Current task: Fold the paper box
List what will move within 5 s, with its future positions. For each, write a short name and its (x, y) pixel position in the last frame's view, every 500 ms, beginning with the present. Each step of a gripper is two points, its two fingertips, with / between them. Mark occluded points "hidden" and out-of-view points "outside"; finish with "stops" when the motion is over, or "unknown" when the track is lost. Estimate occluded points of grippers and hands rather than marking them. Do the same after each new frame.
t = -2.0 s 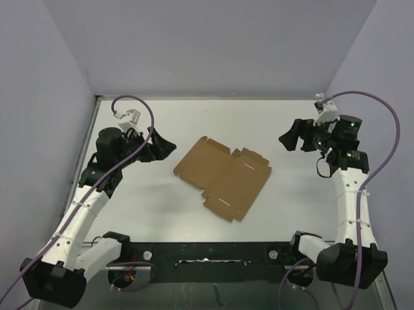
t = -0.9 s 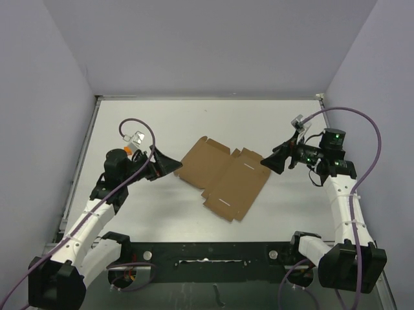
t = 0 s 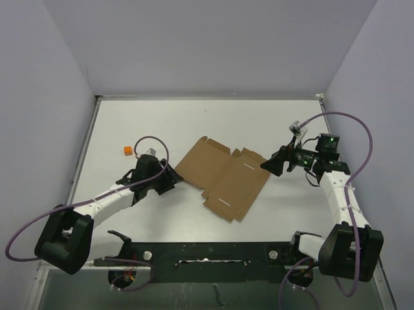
brown cardboard box blank: (224, 178) (224, 178) (226, 178) (224, 183) (220, 186) (221, 188) (225, 191) (228, 189) (231, 184) stops
robot's left gripper: (174, 185)/(182, 179) (177, 182)/(184, 176) (184, 177)/(185, 176) (183, 172)/(184, 172) (181, 166)/(182, 166) (185, 166)/(186, 166) (190, 168)/(190, 168) (191, 167)/(192, 168) (162, 151)/(174, 152) (189, 147)/(202, 155) (198, 156)/(204, 159)
robot's right gripper: (261, 165)/(272, 155) (261, 165)/(272, 156) (261, 165)/(272, 156) (260, 166)/(270, 156) (258, 166)/(268, 156) (254, 167)/(263, 156) (244, 168)/(249, 161) (248, 163)/(248, 163) (255, 159)/(255, 158) stops

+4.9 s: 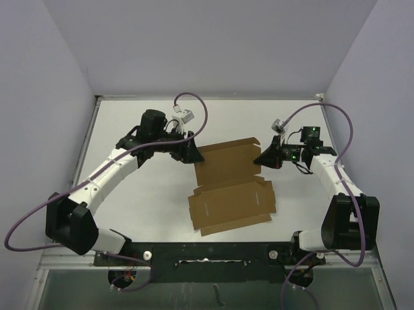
brown cardboard box blank: (231, 187) (232, 189) (229, 177) (228, 171) (227, 171) (228, 173) (227, 174) (226, 175) (224, 176) (221, 178) (219, 181)
robot's left gripper: (197, 156)/(204, 159) (205, 158)/(206, 159) (206, 155)/(207, 156) (192, 147)/(193, 147) (190, 154)/(191, 154) (189, 155)/(190, 156) stops
robot's right gripper: (254, 161)/(255, 160) (254, 162)/(254, 161) (253, 164)/(256, 155) (260, 154)/(265, 138) (265, 155)/(271, 142) (259, 159)/(263, 146) (262, 155)/(264, 147) (253, 162)/(253, 155) (250, 166)/(251, 157) (246, 169)/(246, 162) (246, 170)/(246, 163)

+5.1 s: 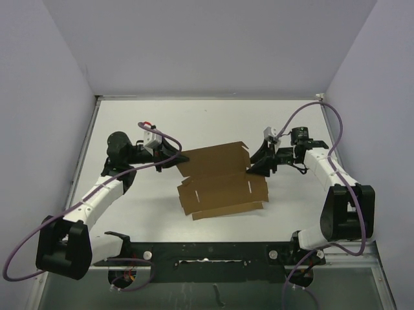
brown cardboard box blank: (219, 181) (217, 183) (216, 183) (216, 181) (215, 175) (212, 169) (208, 165) stops
robot's left gripper: (189, 157)/(189, 158) (189, 158)/(189, 159) (189, 157)/(189, 158) (189, 156)/(189, 157) (186, 150)/(186, 151) (184, 146)/(184, 147) (180, 141)/(180, 142) stops
robot's right gripper: (246, 171)/(246, 163) (243, 175)/(243, 167) (240, 173)/(240, 172) (241, 172)/(241, 170) (258, 167)/(261, 152) (262, 162)/(267, 150) (247, 175)/(251, 170) (247, 178)/(252, 173) (243, 180)/(244, 178) (236, 185)/(237, 184) (236, 188)/(238, 184)

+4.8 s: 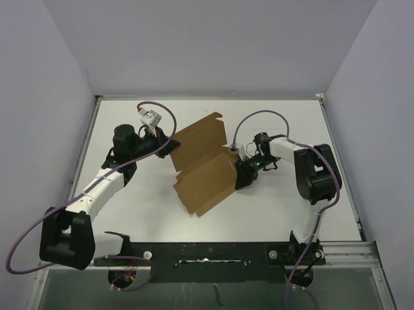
brown cardboard box blank: (206, 164) (208, 163) (217, 166) (217, 166) (218, 165) (218, 165) (217, 165) (217, 165) (212, 164) (216, 157) (229, 145)
robot's left gripper: (179, 142)/(180, 143) (180, 142)/(181, 142) (186, 144)/(187, 145) (187, 144)/(188, 145) (187, 144)/(188, 145) (187, 144)/(188, 145) (185, 143)/(189, 148) (186, 143)/(186, 143) (183, 141)/(183, 142) (180, 137)/(180, 137) (213, 146)/(213, 146)
robot's right gripper: (236, 188)/(238, 185) (243, 175)/(245, 170) (254, 166)/(260, 158) (250, 166)/(252, 163) (251, 165)/(252, 164) (251, 166)/(252, 165) (251, 166)/(252, 165) (251, 166)/(252, 165) (253, 165)/(256, 157) (244, 169)/(247, 163) (235, 155)/(239, 155)

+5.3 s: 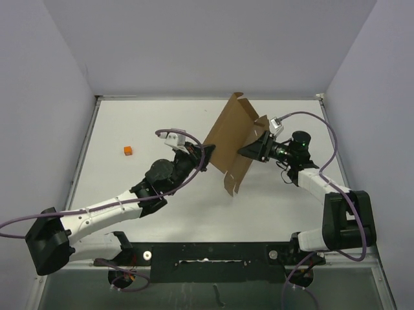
brown cardboard box blank: (235, 140) (233, 138) (232, 137) (220, 138) (206, 137) (197, 144) (193, 155) (195, 158) (199, 158) (201, 159) (203, 160)
robot's left gripper: (213, 144)/(214, 144) (215, 146)/(215, 146) (212, 145)/(213, 145) (208, 146)/(209, 146) (177, 137)/(178, 136) (161, 142)/(161, 142) (157, 143)/(158, 142) (163, 144)/(164, 144) (168, 144)/(168, 145) (170, 145)/(170, 145) (171, 146)/(172, 146)
robot's right gripper: (238, 151)/(241, 153) (238, 147)/(241, 149) (240, 147)/(241, 148) (240, 150)/(242, 151) (249, 156)/(254, 141) (257, 158)/(263, 143) (247, 168)/(254, 155) (235, 168)/(239, 153) (233, 166)/(238, 152) (238, 157)/(243, 145) (238, 156)/(238, 154)

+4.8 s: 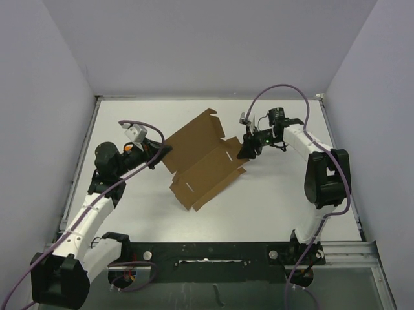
brown cardboard box blank: (202, 160) (205, 160) (208, 171) (209, 168) (211, 164) (212, 165) (215, 176) (216, 181) (215, 170) (210, 164) (209, 167)
robot's left gripper: (171, 146)/(172, 146) (176, 143)/(177, 144) (186, 154)/(186, 155) (186, 156)/(187, 157) (186, 155)/(187, 156) (191, 153)/(191, 154) (191, 156)/(192, 156) (191, 158)/(191, 158) (190, 154)/(191, 155) (188, 136)/(189, 137) (188, 151)/(189, 152)
robot's right gripper: (237, 157)/(239, 152) (238, 156)/(238, 155) (238, 166)/(238, 165) (239, 168)/(239, 163) (240, 164)/(240, 163) (241, 159)/(242, 158) (246, 171)/(248, 164) (261, 166)/(264, 152) (252, 169)/(253, 165) (243, 157)/(245, 152) (242, 161)/(244, 156)

